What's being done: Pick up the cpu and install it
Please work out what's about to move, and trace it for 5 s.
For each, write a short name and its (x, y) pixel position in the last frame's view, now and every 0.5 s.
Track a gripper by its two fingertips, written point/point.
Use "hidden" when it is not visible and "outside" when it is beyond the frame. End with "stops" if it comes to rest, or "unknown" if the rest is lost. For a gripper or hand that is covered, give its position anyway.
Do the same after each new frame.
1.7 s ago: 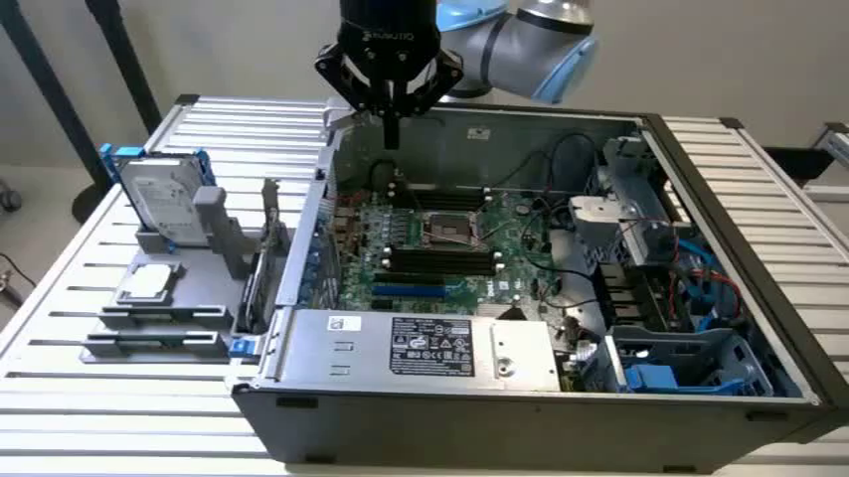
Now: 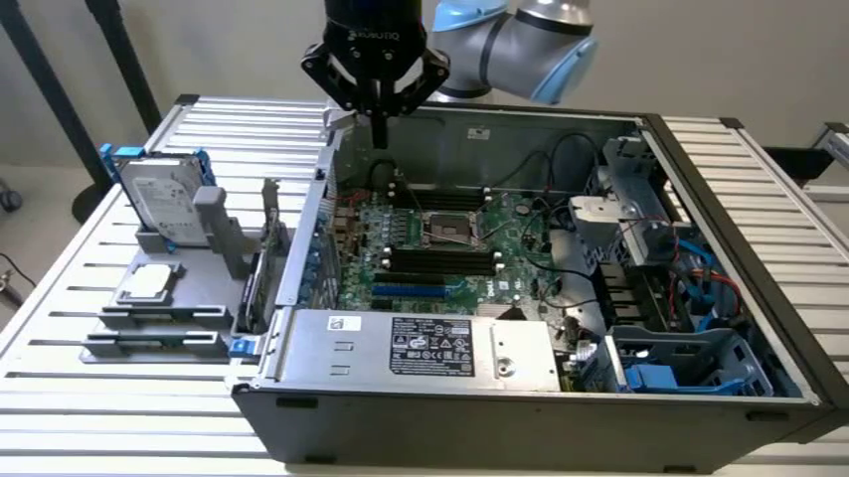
gripper: (379, 144)/(378, 144) (356, 143)/(356, 143) (334, 143)/(333, 143) (312, 144)/(311, 144) (290, 145)/(289, 145) (268, 147)/(267, 147) (246, 150)/(246, 150) (225, 153)/(224, 153) (204, 156)/(203, 156) (183, 159)/(182, 159) (162, 161)/(161, 161)

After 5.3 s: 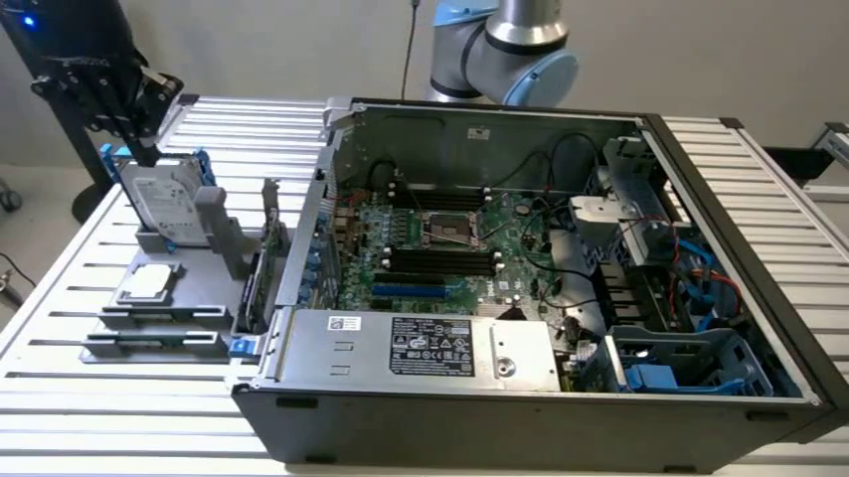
gripper: (150, 163)/(149, 163) (129, 165)/(129, 165) (109, 167)/(109, 167) (108, 167)/(108, 167) (108, 167)/(108, 167) (108, 167)/(108, 167) (116, 168)/(100, 167) (124, 171)/(93, 169) (134, 176)/(89, 174) (138, 182)/(92, 181) (141, 189)/(95, 188)

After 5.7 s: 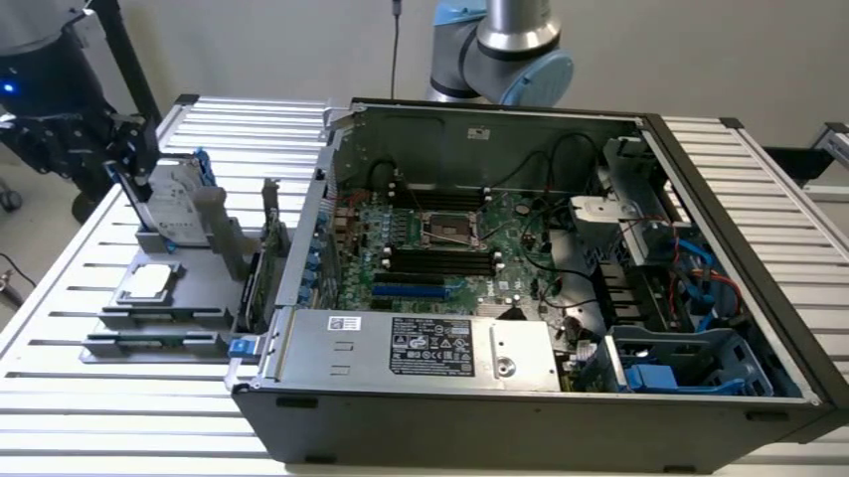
gripper: (145, 197)/(100, 198) (147, 205)/(101, 206) (147, 215)/(101, 215) (148, 224)/(101, 225) (148, 233)/(102, 235) (150, 239)/(104, 241) (153, 245)/(108, 247) (159, 250)/(107, 252) (162, 255)/(111, 257) (164, 260)/(115, 262) (167, 265)/(118, 267)

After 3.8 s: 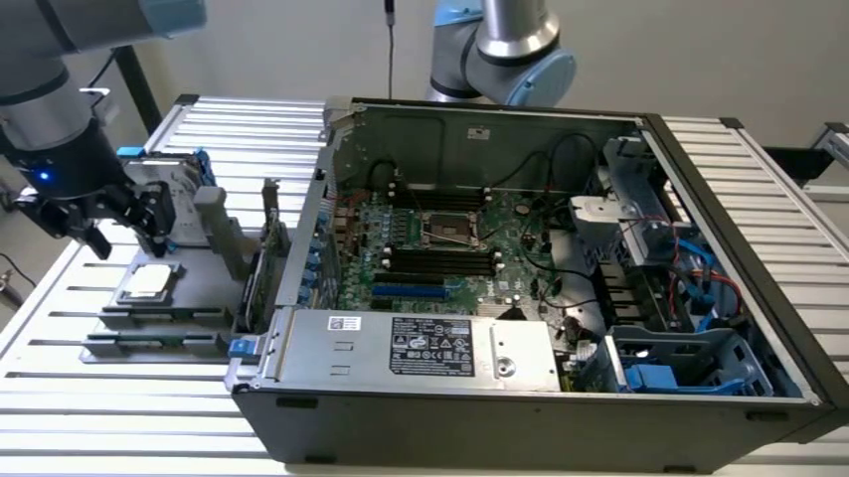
gripper: (160, 253)/(109, 255) (163, 258)/(113, 260) (166, 263)/(117, 265) (169, 267)/(120, 270) (171, 273)/(123, 275) (172, 278)/(124, 279) stops

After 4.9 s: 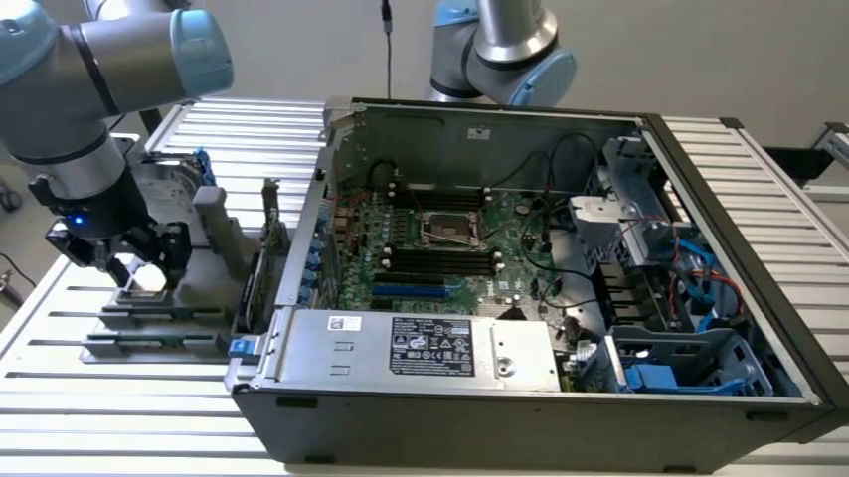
silver square CPU: (149, 280) (149, 280) (149, 280) (148, 278) (142, 269) (137, 260) (132, 251) (126, 239) (121, 226) (117, 212) (119, 198)
gripper: (175, 283)/(127, 283) (174, 283)/(130, 283) (171, 284)/(133, 284) (171, 284)/(134, 283) (168, 280)/(131, 280) (163, 271)/(124, 271) (156, 260)/(116, 259) (150, 247)/(109, 247) (145, 234)/(102, 233) (143, 220)/(99, 219) (145, 205)/(100, 204)

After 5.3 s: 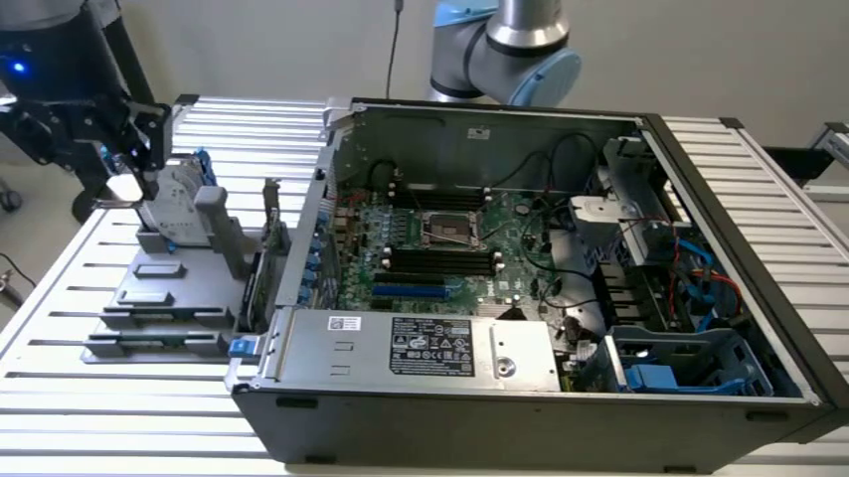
silver square CPU: (122, 189) (133, 173) (148, 162) (168, 160) (189, 158) (211, 156) (235, 156) (260, 156) (284, 157) (308, 158) (333, 158)
gripper: (150, 196)/(103, 194) (160, 179)/(112, 177) (174, 164)/(124, 161) (194, 161)/(144, 158) (216, 162)/(167, 158) (239, 161)/(190, 158) (263, 161)/(213, 158) (286, 162)/(238, 158) (310, 162)/(262, 159) (334, 163)/(286, 160) (357, 163)/(310, 160)

